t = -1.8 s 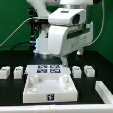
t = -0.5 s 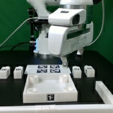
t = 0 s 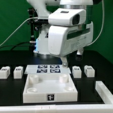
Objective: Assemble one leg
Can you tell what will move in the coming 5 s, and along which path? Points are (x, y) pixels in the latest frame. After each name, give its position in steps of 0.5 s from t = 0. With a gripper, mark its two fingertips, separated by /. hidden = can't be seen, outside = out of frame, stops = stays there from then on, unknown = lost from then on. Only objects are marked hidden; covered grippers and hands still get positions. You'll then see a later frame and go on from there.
white square tabletop: (50, 88) (50, 88) (50, 88) (50, 88) (50, 88) (50, 87) (49, 86) (49, 85) (57, 90) (67, 96) (73, 96)
gripper: (68, 67)/(78, 60) (62, 68)/(66, 61) (61, 68)/(58, 61) (57, 71)/(55, 64) (53, 80)/(52, 72) (53, 80)/(52, 73) (52, 77)/(52, 76) (52, 77)/(52, 76) (55, 79)/(55, 78) (70, 85)/(69, 84) (76, 86)/(76, 85)

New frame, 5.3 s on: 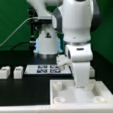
gripper: (77, 85)/(77, 85) (78, 88)/(76, 82) (78, 90)/(75, 81) (78, 84)/(76, 76) (85, 74)/(90, 68) (91, 70)/(105, 66) (90, 70)/(106, 67) (88, 67)/(103, 65) (87, 65)/(101, 64) (86, 66)/(101, 65) (85, 68)/(100, 66)

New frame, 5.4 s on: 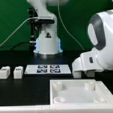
white table leg with tags: (90, 71) (90, 71) (90, 71) (90, 68) (91, 61) (93, 52) (93, 54) (95, 55) (102, 57) (103, 63) (102, 72)
gripper: (85, 70)/(99, 69) (86, 71)/(97, 69) (89, 70)/(95, 70) (89, 70)/(95, 70) (87, 59)/(94, 58) (88, 49)/(97, 47) (88, 50)/(96, 49) (93, 49)/(103, 47) (96, 51)/(106, 49) (97, 62)/(107, 61) (96, 72)/(106, 70)

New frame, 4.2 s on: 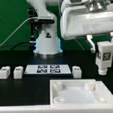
white table leg with tags: (104, 57) (103, 67) (101, 76) (101, 84) (104, 84) (104, 84) (103, 84) (102, 83) (101, 83) (100, 83) (99, 85)
gripper: (98, 54)/(108, 52) (98, 66)/(108, 65) (94, 74)/(104, 72) (94, 79)/(104, 77) (98, 78)/(108, 76) (96, 78)/(106, 76) (96, 78)/(106, 77) (96, 77)/(105, 76) (94, 77)/(103, 75) (93, 77)/(102, 76) (92, 79)/(101, 78)

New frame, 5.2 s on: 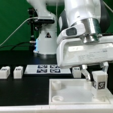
white table leg with tags: (99, 87) (102, 88) (101, 88) (102, 88) (102, 88) (102, 88) (102, 88) (102, 88) (102, 88) (101, 88) (101, 87)
gripper: (93, 81)/(102, 79) (95, 82)/(105, 80) (95, 82)/(104, 80) (88, 83)/(110, 80) (88, 83)/(110, 80) (90, 75)/(112, 71) (91, 79)/(112, 74) (91, 82)/(112, 76) (93, 82)/(110, 77) (96, 80)/(107, 79) (98, 79)/(107, 80)

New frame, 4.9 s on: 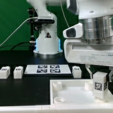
gripper: (97, 79)/(108, 80) (103, 78)/(108, 81) (101, 77)/(112, 82) (94, 77)/outside (90, 81)/outside (97, 79)/(108, 79) (99, 79)/(108, 80) (101, 80)/(105, 84) (101, 80)/(107, 85) (91, 79)/outside (90, 81)/outside

